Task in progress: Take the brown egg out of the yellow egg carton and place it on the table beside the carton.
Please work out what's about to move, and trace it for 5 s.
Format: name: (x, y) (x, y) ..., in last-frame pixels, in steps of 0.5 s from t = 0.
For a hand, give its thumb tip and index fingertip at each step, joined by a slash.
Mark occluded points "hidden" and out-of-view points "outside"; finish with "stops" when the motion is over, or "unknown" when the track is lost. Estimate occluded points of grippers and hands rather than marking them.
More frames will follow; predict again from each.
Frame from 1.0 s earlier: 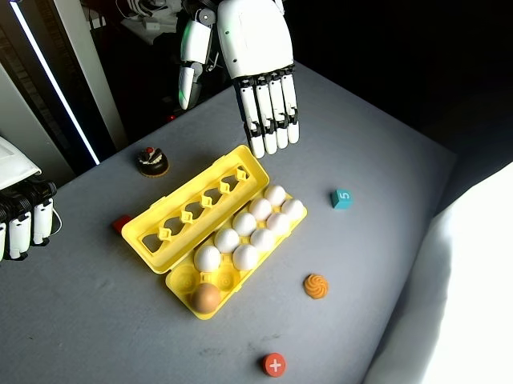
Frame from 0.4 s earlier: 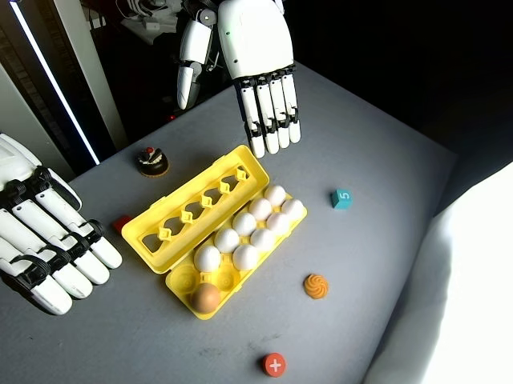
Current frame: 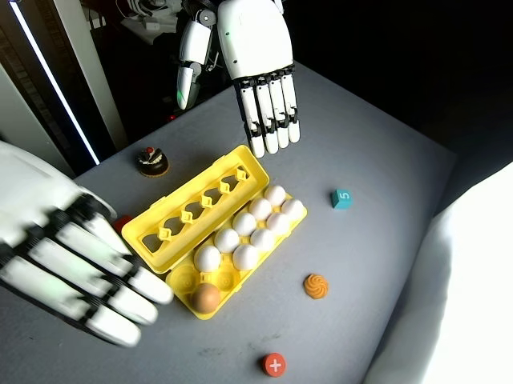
left robot hand: (111, 216)/(168, 297) (173, 261)/(208, 329) (200, 268)/(224, 313) (203, 270)/(224, 312) (199, 277)/(220, 312) (196, 284)/(218, 312) (198, 288)/(223, 318) (169, 327)/(195, 358) (158, 349)/(182, 380) (170, 336)/(193, 365) (168, 332)/(190, 360)

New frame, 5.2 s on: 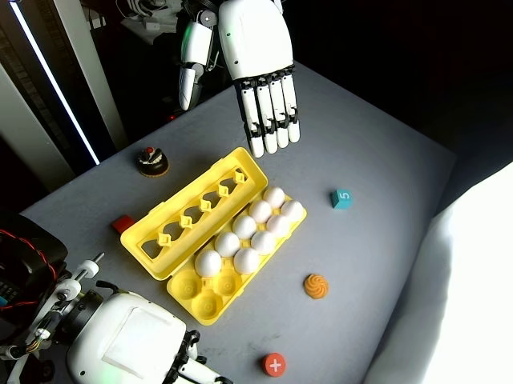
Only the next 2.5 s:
left robot hand: (163, 334)/(186, 362) (134, 306)/(139, 343) (105, 278)/(92, 325) (76, 250)/(45, 307) (18, 250)/(0, 300) (26, 235)/(0, 270)

